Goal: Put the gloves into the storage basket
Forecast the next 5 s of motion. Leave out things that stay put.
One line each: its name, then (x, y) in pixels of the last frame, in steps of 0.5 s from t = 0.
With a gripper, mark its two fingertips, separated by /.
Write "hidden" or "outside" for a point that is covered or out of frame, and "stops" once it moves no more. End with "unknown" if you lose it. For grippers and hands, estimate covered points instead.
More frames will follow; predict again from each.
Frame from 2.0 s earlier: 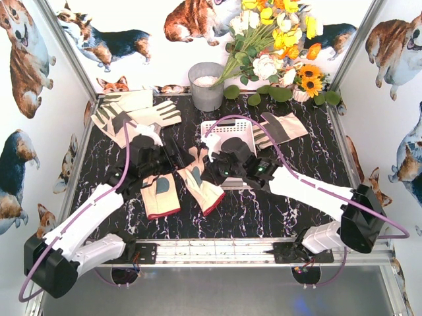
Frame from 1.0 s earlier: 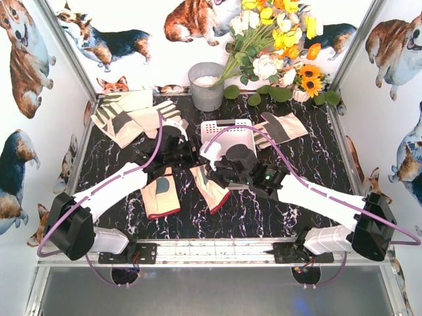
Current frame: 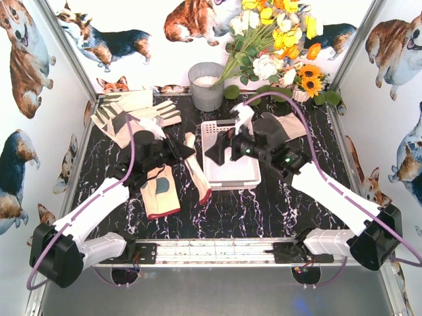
cream glove with red cuff: (197, 169) (196, 158) (196, 149) (196, 144) (193, 149) (186, 163) (175, 178) (165, 187) (159, 189) (156, 188) (154, 187)
robot's left gripper: (194, 151)/(194, 150) (194, 137)/(194, 137) (188, 127)/(188, 127) (185, 125)/(185, 125) (183, 131)/(184, 131) (178, 147)/(178, 147) (164, 166)/(164, 166) (152, 176)/(152, 176) (146, 179)/(146, 179) (144, 178)/(144, 178) (139, 176)/(139, 176)
robot's right gripper: (205, 154)/(221, 143) (207, 143)/(215, 141) (207, 144)/(210, 143) (203, 149)/(202, 148) (207, 150)/(207, 150) (197, 165)/(198, 165) (185, 178)/(185, 178) (173, 184)/(173, 184) (167, 185)/(167, 185) (164, 186)/(165, 185) (160, 182)/(160, 182)

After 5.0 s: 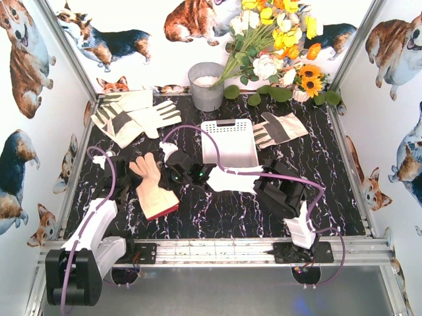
robot's left gripper: (140, 177)/(140, 177) (142, 178)/(142, 178) (144, 177)/(144, 177) (127, 183)/(137, 175) (126, 185)/(134, 178) (130, 182)/(133, 181) (131, 180)/(131, 180) (130, 178)/(130, 178) (130, 176)/(130, 176) (130, 178)/(132, 177) (121, 176)/(131, 167)
robot's right gripper: (160, 183)/(161, 183) (161, 185)/(161, 185) (162, 184)/(162, 184) (158, 184)/(171, 177) (159, 178)/(175, 169) (164, 180)/(178, 174) (163, 179)/(164, 179) (162, 179)/(162, 179) (161, 179)/(161, 179) (164, 181)/(165, 180) (157, 177)/(171, 171)

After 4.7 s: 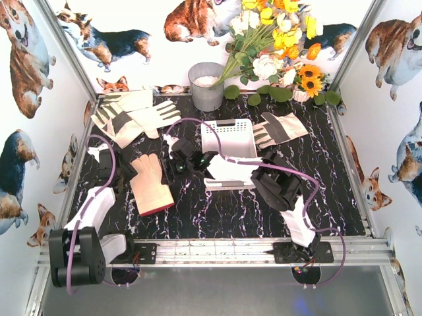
cream glove with red cuff: (151, 185) (151, 185) (151, 185) (150, 184) (151, 183) (161, 177) (184, 157) (205, 146) (216, 148) (221, 153) (223, 156)
cream glove with red cuff: (151, 187) (151, 187) (151, 187) (151, 186) (151, 185) (161, 179) (185, 159) (206, 148) (217, 150) (221, 155) hidden
robot's left gripper: (126, 176)/(133, 171) (123, 180)/(133, 171) (131, 184)/(137, 178) (134, 181)/(137, 178) (135, 180)/(138, 177) (137, 177)/(147, 166) (124, 161)/(140, 150) (110, 164)/(130, 155) (107, 166)/(128, 157) stops
robot's right gripper: (162, 181)/(170, 178) (156, 176)/(170, 173) (157, 178)/(169, 178) (154, 178)/(162, 180) (155, 178)/(156, 179) (160, 171)/(162, 172) (186, 155)/(189, 156) (211, 137)/(214, 138) (227, 139)/(229, 141) (229, 149)/(230, 150) (229, 156)/(231, 156)

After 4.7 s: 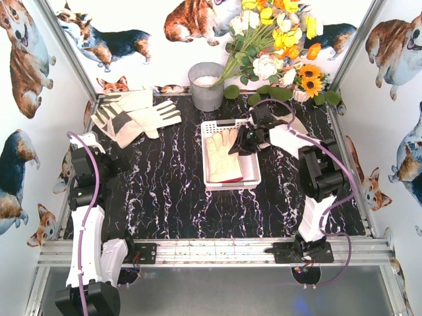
cream glove with grey band: (118, 124) (118, 124) (118, 124) (118, 124) (118, 124) (118, 124) (118, 124) (120, 127) (122, 129) (143, 152) (165, 177)
robot's left gripper: (105, 166)/(126, 157) (104, 167)/(126, 157) (104, 167)/(126, 157) (102, 167)/(124, 156) (107, 143)/(119, 133) (106, 133)/(114, 126) (107, 132)/(114, 125) (108, 128)/(111, 125) (115, 131)/(115, 131) (140, 155)/(140, 155) (164, 173)/(164, 173)
robot's right gripper: (230, 153)/(232, 154) (230, 156)/(232, 157) (227, 154)/(242, 156) (230, 143)/(245, 143) (250, 137)/(267, 138) (250, 141)/(266, 142) (248, 142)/(263, 143) (250, 141)/(265, 143) (251, 141)/(266, 142) (239, 148)/(254, 148) (225, 157)/(240, 156)

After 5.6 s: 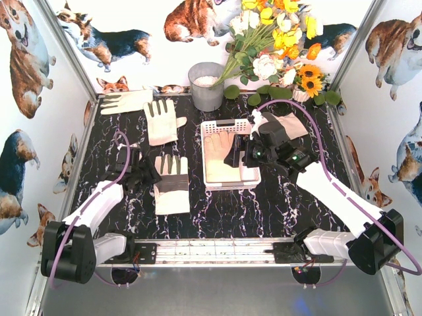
robot's left gripper: (152, 183)/(161, 179) (156, 184)/(158, 183) (161, 189)/(161, 189) (168, 188)/(168, 188) (153, 184)/(162, 180) (160, 181)/(165, 179) (158, 190)/(161, 189) (159, 191)/(161, 190) (158, 188)/(169, 185) (122, 149)/(144, 142) (103, 154)/(127, 147)
robot's right gripper: (225, 160)/(240, 159) (232, 160)/(249, 158) (231, 161)/(248, 159) (230, 160)/(247, 159) (232, 161)/(249, 161) (232, 162)/(249, 162) (233, 161)/(250, 162) (235, 161)/(252, 162) (249, 152)/(266, 154) (277, 133)/(290, 145) (267, 140)/(272, 150)

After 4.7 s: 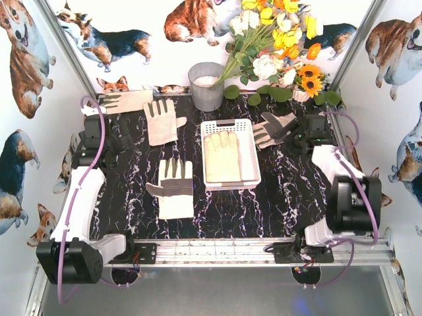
cream glove with grey band: (279, 130) (278, 129) (278, 131) (273, 133) (259, 133) (245, 136) (230, 146) (210, 159) (205, 167) (189, 177) (189, 172)
robot's left gripper: (104, 149)/(128, 141) (103, 155)/(127, 148) (102, 154)/(126, 148) (102, 153)/(126, 147) (133, 140)/(155, 142) (191, 133)/(208, 149) (218, 129)/(229, 143) (214, 136)/(224, 145) (206, 150)/(216, 157) (192, 157)/(203, 161) (190, 157)/(200, 158)
robot's right gripper: (273, 136)/(282, 148) (268, 139)/(272, 148) (268, 145)/(268, 145) (280, 127)/(280, 127) (257, 128)/(257, 128) (242, 121)/(242, 121) (234, 121)/(234, 121) (237, 135)/(239, 137) (242, 148)/(249, 147) (236, 162)/(244, 161) (223, 180)/(231, 175)

